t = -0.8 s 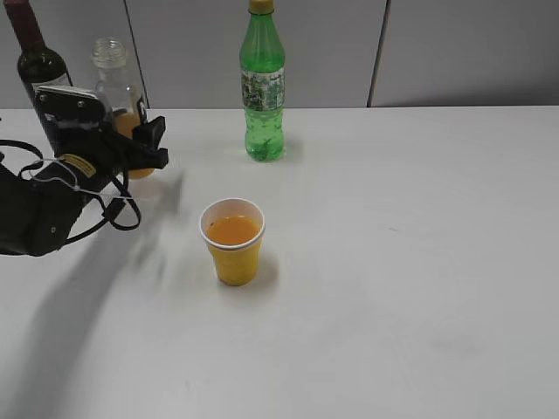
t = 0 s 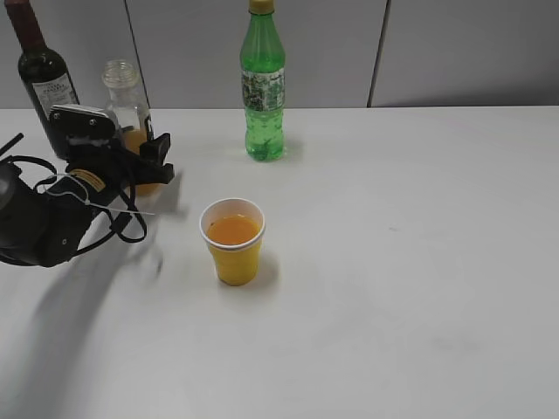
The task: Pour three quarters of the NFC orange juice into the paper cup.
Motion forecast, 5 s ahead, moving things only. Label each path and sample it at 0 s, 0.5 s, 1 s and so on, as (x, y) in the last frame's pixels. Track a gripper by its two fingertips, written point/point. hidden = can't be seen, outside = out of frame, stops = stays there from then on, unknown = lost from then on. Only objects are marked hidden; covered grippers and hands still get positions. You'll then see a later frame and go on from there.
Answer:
robot's left gripper: (132, 129)/(164, 137) (122, 144)/(162, 155) (89, 172)/(133, 181) (39, 119)/(92, 133) outside/(52, 119) outside/(4, 131) outside outside outside outside outside

